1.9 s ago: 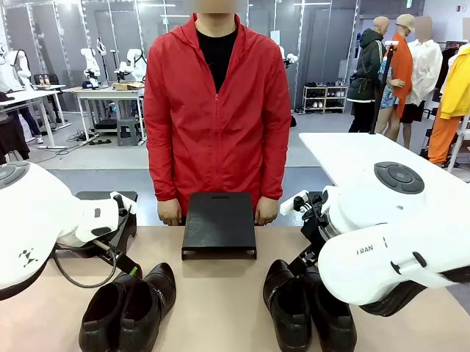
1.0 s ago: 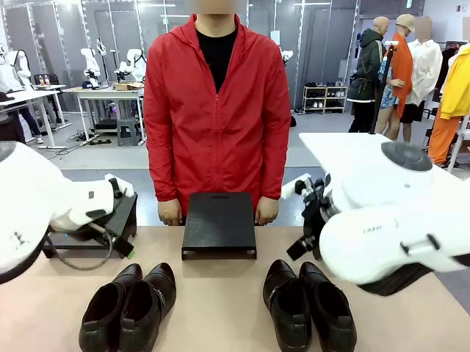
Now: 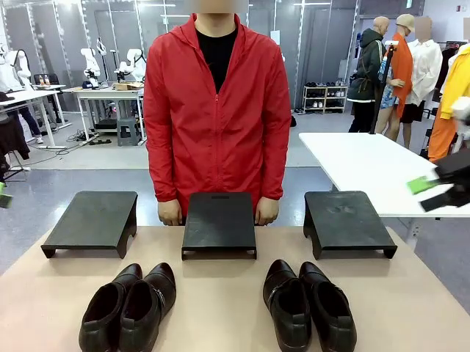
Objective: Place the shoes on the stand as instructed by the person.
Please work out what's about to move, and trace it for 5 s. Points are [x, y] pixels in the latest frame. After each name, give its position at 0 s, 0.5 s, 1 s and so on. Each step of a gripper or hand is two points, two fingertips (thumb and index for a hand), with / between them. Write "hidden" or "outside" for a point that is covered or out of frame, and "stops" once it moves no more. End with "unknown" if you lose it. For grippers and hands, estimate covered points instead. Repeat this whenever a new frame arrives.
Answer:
hand on the left: [180, 221]/[175, 225] [180, 221]/[175, 225] [181, 221]/[177, 225] [189, 216]/[185, 220] [162, 166]/[155, 170] [120, 127]/[111, 126] [116, 164]/[101, 174] [118, 174]/[101, 188] [120, 173]/[104, 186] [123, 170]/[107, 184] [127, 167]/[110, 181]
hand on the right: [256, 221]/[261, 225] [256, 221]/[261, 225] [258, 221]/[262, 225] [270, 222]/[275, 225] [271, 225]/[277, 228] [258, 219]/[262, 223] [252, 211]/[255, 214] [250, 210]/[254, 215] [252, 215]/[256, 220] [255, 220]/[259, 224] [259, 220]/[263, 224]

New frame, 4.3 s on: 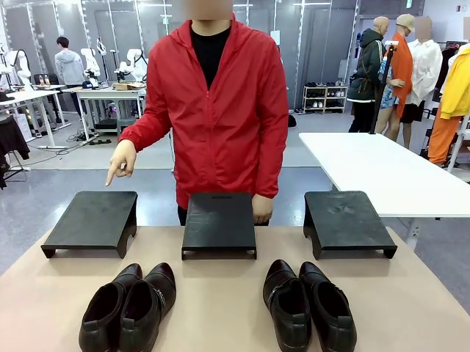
pair of black dress shoes: [128, 309] [128, 309] [128, 309] [128, 309] [128, 309] [128, 309] [128, 309] [128, 309] [123, 301] [115, 287] [107, 274]
left gripper: outside outside outside [101, 249]/[64, 250] [112, 265]/[69, 268] [137, 287]/[93, 295] [143, 299]/[99, 307] [142, 311]/[102, 315] [132, 307]/[101, 309] [119, 293]/[99, 294] [106, 278]/[97, 279]
hand on the left: [122, 172]/[107, 186] [125, 168]/[109, 182] [129, 165]/[111, 179] [132, 163]/[113, 176] [134, 161]/[115, 175] [138, 162]/[120, 177] [140, 162]/[122, 176] stops
hand on the right: [253, 219]/[257, 224] [258, 220]/[261, 224] [262, 221]/[266, 225] [266, 221]/[270, 225] [268, 221]/[273, 225] [270, 221]/[275, 225] stops

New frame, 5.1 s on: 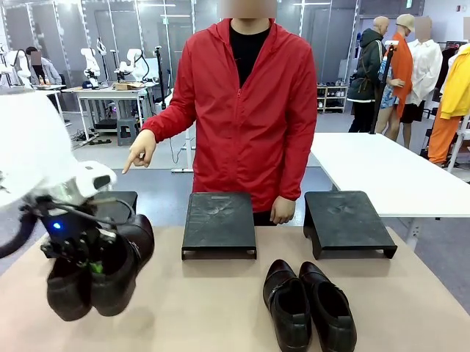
pair of black dress shoes: [100, 268] [90, 264] [87, 262] [60, 215] [71, 209] [83, 204] [93, 200] [97, 202] [98, 206] stops
left gripper: [99, 272]/[90, 274] [88, 269]/[79, 271] [86, 266]/[76, 268] [57, 219]/[48, 220] [68, 215]/[60, 216] [79, 211]/[72, 212] [89, 208]/[82, 209] [92, 210]/[84, 212] [95, 210]/[83, 212] [98, 207]/[77, 209] [99, 204]/[73, 206]
hand on the left: [141, 160]/[123, 174] [140, 159]/[122, 172] [140, 159]/[123, 172] [142, 158]/[123, 172] [145, 154]/[127, 168] [148, 151]/[130, 164] [150, 149]/[131, 161] [146, 151]/[127, 164] [143, 152]/[125, 166] [149, 163]/[133, 175] [164, 192]/[154, 199]

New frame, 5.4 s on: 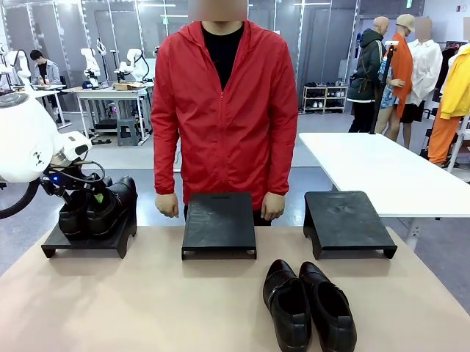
left gripper: [101, 202]/[70, 203] [101, 202]/[70, 203] [92, 196]/[63, 199] [80, 187]/[51, 194] outside outside outside outside outside outside outside
hand on the left: [177, 216]/[171, 218] [185, 218]/[179, 221] [192, 211]/[187, 214] [191, 211]/[187, 215] [183, 218]/[178, 222] [174, 222]/[169, 229] [170, 223]/[164, 231] [163, 223]/[158, 231] [162, 222]/[157, 230] [166, 221]/[161, 228] [176, 221]/[171, 226]
hand on the right: [262, 216]/[267, 220] [270, 215]/[275, 219] [280, 218]/[285, 222] [282, 218]/[286, 222] [268, 216]/[273, 219] [262, 204]/[268, 208] [282, 132]/[291, 128] [293, 77]/[307, 68] [282, 149]/[305, 157] [281, 162]/[305, 175] [285, 159]/[308, 175]

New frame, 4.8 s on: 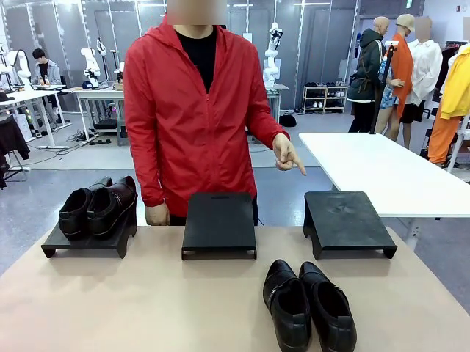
pair of black dress shoes: [310, 307] [310, 307] [310, 307] [310, 307] [310, 307] [310, 307] [310, 307] [310, 307] [325, 288] [344, 263] [363, 238]
right gripper: outside [444, 186]/[463, 210] [340, 237]/[381, 247] [305, 276]/[349, 276] [302, 296]/[345, 296] [295, 303]/[338, 304] [293, 307]/[328, 307] [303, 311]/[317, 311] [323, 292]/[332, 292] [345, 268]/[354, 268] [366, 243]/[376, 244]
hand on the left: [169, 221]/[163, 227] [187, 221]/[183, 225] [188, 214]/[184, 218] [189, 212]/[185, 216] [189, 214]/[185, 218] stops
hand on the right: [283, 161]/[306, 175] [289, 158]/[310, 174] [293, 156]/[311, 174] [294, 155]/[313, 173] [295, 156]/[314, 174] [294, 157]/[313, 175] [293, 158]/[312, 175] [292, 158]/[311, 176] [291, 156]/[310, 174] [290, 154]/[310, 171] [289, 151]/[309, 169]

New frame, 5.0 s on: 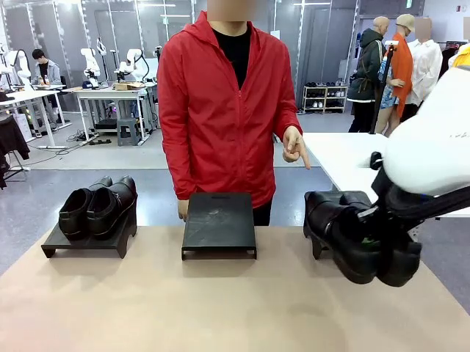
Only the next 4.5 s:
pair of black dress shoes: [363, 238] [369, 240] [370, 235] [358, 202] [345, 190] [345, 198] [342, 205] stops
right gripper: [366, 243]/[376, 244] [372, 245]/[381, 245] [372, 238]/[381, 239] [361, 204]/[370, 205] [348, 194]/[356, 195] [347, 203]/[355, 203] [344, 210]/[353, 211] [342, 213]/[353, 214] [339, 211]/[357, 213] [335, 210]/[360, 211]

